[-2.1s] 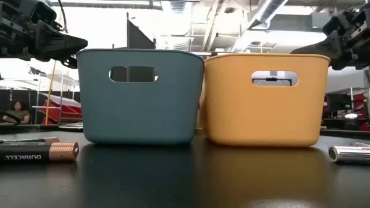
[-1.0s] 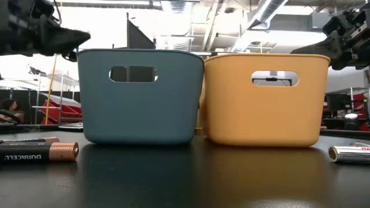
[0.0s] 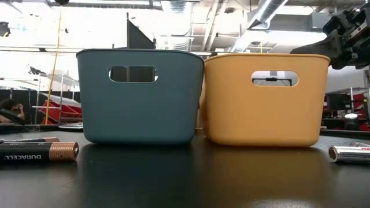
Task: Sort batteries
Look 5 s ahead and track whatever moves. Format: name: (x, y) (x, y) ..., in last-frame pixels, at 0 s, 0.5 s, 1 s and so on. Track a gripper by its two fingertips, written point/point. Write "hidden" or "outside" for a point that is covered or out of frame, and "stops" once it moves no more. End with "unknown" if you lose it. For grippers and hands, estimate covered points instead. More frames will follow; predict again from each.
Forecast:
black and copper battery: (32, 143) (32, 143) (32, 143) (32, 143) (32, 143) (39, 143) (49, 143) (50, 143) (48, 143) (46, 142) (45, 142)
left gripper: outside outside outside (0, 132)/(5, 129) (0, 142)/(6, 140) (0, 144)/(4, 142) (0, 144)/(1, 143) (0, 144)/(0, 143) (0, 144)/(0, 143) (0, 142)/(0, 140) (0, 109)/(1, 107)

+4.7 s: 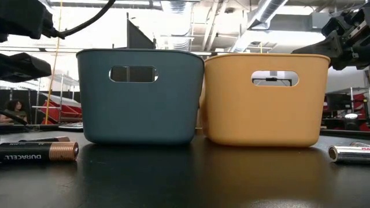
black and copper battery: hidden hidden (36, 40) (143, 35) (148, 66) hidden hidden hidden hidden hidden hidden
left gripper: (0, 138)/(0, 136) (0, 90)/(1, 88) (25, 48)/(28, 46) (132, 41)/(136, 39) (144, 54)/(152, 50) (134, 47)/(147, 47) (71, 25)/(76, 22) (28, 88)/(36, 85) (24, 114)/(43, 108) (21, 139)/(50, 131) (23, 146)/(49, 143)

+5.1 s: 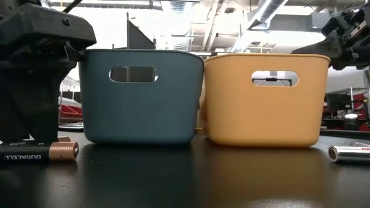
black and copper battery: (45, 142) (37, 142) (34, 142) (11, 116) hidden hidden hidden hidden hidden hidden hidden
left gripper: (24, 147)/(49, 143) (24, 147)/(35, 144) (22, 147)/(30, 144) (6, 123)/(9, 120) (35, 100)/(37, 96) (94, 78)/(98, 74) (139, 49)/(147, 46) outside (13, 133)/(44, 116) (5, 154)/(31, 132) (2, 170)/(25, 146)

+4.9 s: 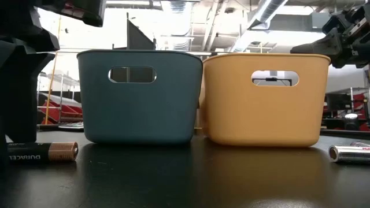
black and copper battery: (37, 152) (37, 154) (37, 155) (38, 155) (40, 151) (40, 135) (40, 115) (76, 40) hidden hidden hidden
left gripper: (1, 170)/(25, 144) (3, 169)/(22, 152) (5, 169)/(19, 158) (7, 168)/(20, 159) (12, 164)/(24, 156) (12, 148)/(24, 140) (10, 125)/(23, 119) (52, 51)/(61, 50) (90, 44)/(99, 44) (124, 57)/(135, 55) (145, 65)/(156, 62)
right gripper: (290, 51)/(293, 53) (290, 51)/(293, 53) (290, 51)/(293, 53) (290, 51)/(293, 53) (290, 51)/(293, 53) (290, 51)/(293, 53) (290, 51)/(293, 53) (290, 51)/(293, 53) (290, 49)/(293, 50) (290, 47)/(293, 48) (295, 36)/(295, 39)

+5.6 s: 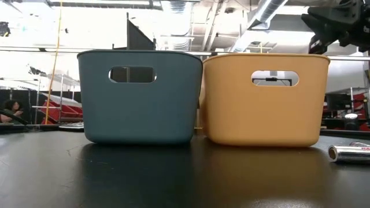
left gripper: outside (139, 3)/(142, 0) (146, 3)/(150, 0) (147, 3)/(151, 0) (152, 7)/(161, 1) (154, 8)/(166, 1) stops
right gripper: (308, 10)/(301, 17) (308, 13)/(301, 20) (306, 18)/(300, 25) (305, 16)/(298, 23) outside outside outside outside outside outside outside

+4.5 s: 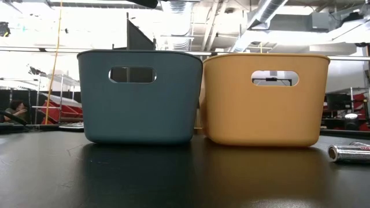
left gripper: (155, 7)/(166, 0) (155, 7)/(167, 0) (156, 8)/(167, 1) (156, 8)/(168, 1) (156, 9)/(169, 2) (157, 9)/(170, 3) (158, 11)/(171, 4) stops
right gripper: outside outside (338, 12)/(334, 15) outside outside outside outside (321, 124)/(336, 112) (331, 133)/(339, 122) (346, 150)/(344, 139) (362, 166)/(348, 156)

